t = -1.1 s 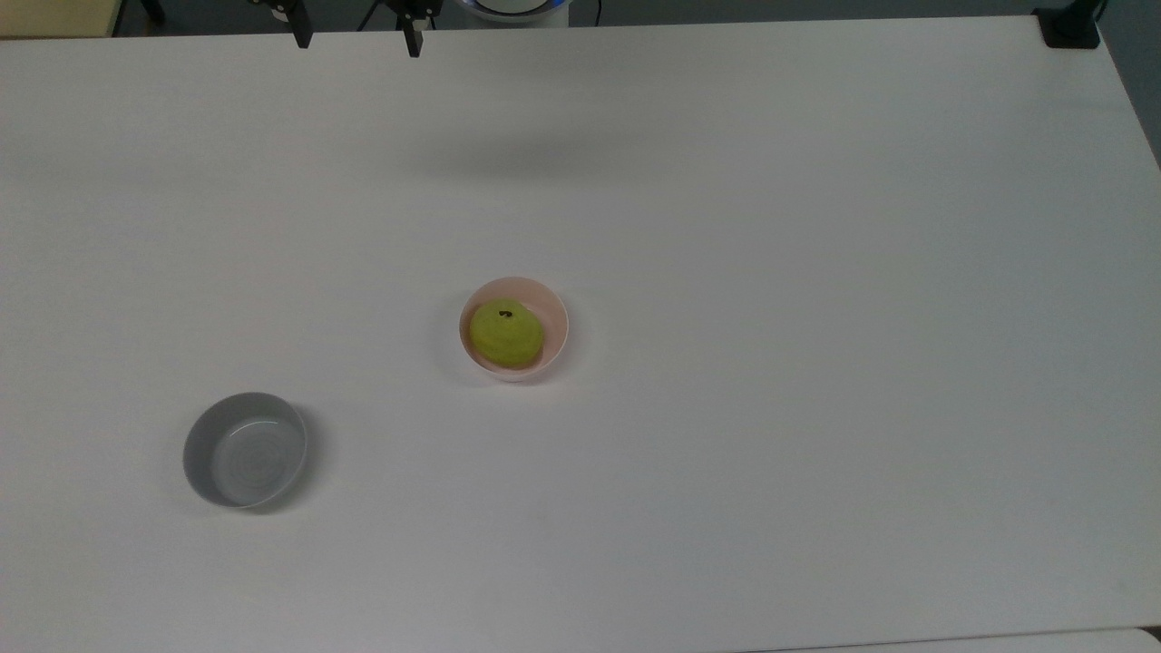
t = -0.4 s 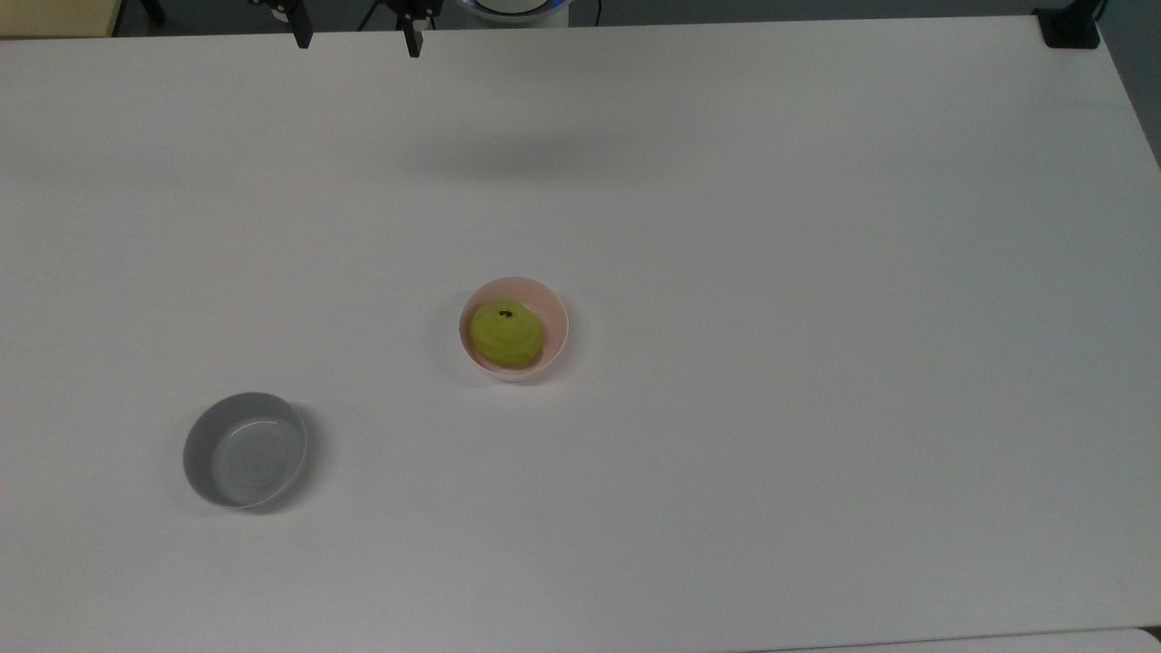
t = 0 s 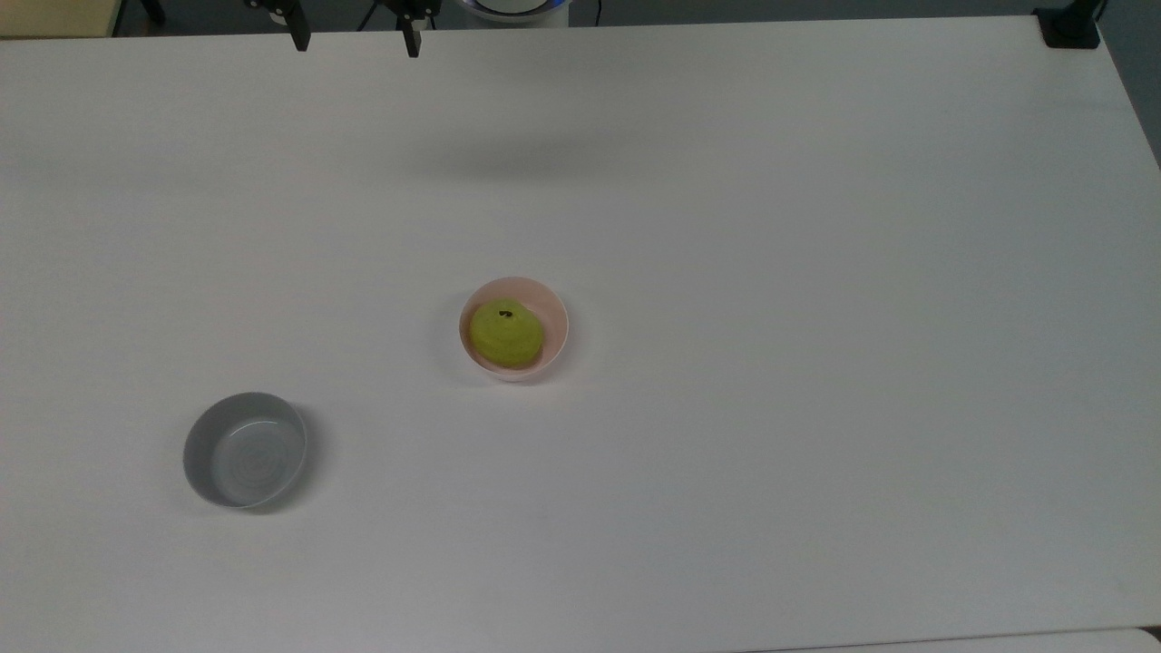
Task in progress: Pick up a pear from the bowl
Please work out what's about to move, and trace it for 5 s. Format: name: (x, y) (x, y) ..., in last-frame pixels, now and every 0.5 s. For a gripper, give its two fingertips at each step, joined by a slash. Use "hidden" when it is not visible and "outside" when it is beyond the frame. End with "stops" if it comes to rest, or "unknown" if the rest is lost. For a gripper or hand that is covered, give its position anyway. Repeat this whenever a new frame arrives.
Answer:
green pear: (506, 334) (506, 334) (506, 334) (506, 334) (506, 334) (507, 334) (509, 334) (511, 336) (509, 336) (500, 316) (462, 269)
gripper: (306, 44)/(409, 51) (323, 97)/(423, 82) (391, 191)/(485, 169) (426, 269)/(515, 248) (456, 310)/(542, 288) (474, 330)/(556, 307) (478, 341)/(550, 321) (487, 343)/(542, 327) (489, 335)/(531, 324) (485, 325)/(529, 314) (436, 263)/(484, 254)

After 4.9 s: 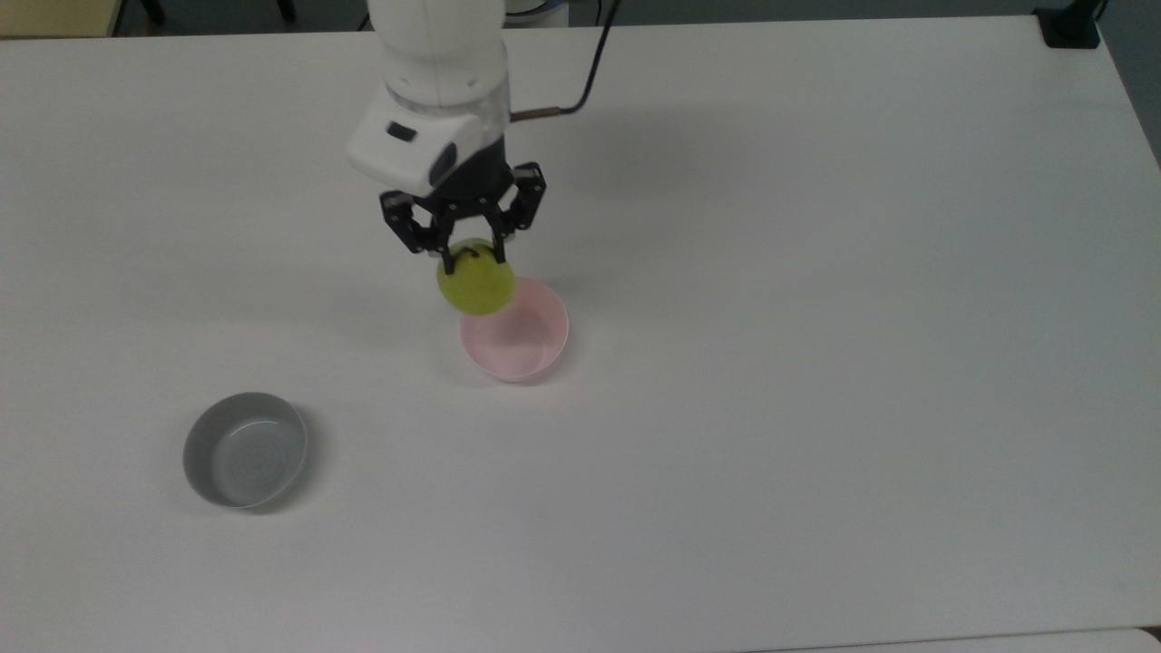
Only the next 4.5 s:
green pear: (477, 278) (372, 223) (295, 205) (252, 218) (239, 232) (245, 245) stops
gripper: (453, 274)/(500, 264) (345, 212)/(395, 203) (249, 177)/(297, 169) (222, 205)/(268, 198) (210, 224)/(253, 218) (216, 234)/(261, 226) (190, 222)/(273, 208) (174, 128)/(271, 120) (277, 65)/(378, 63) (311, 56)/(414, 60)

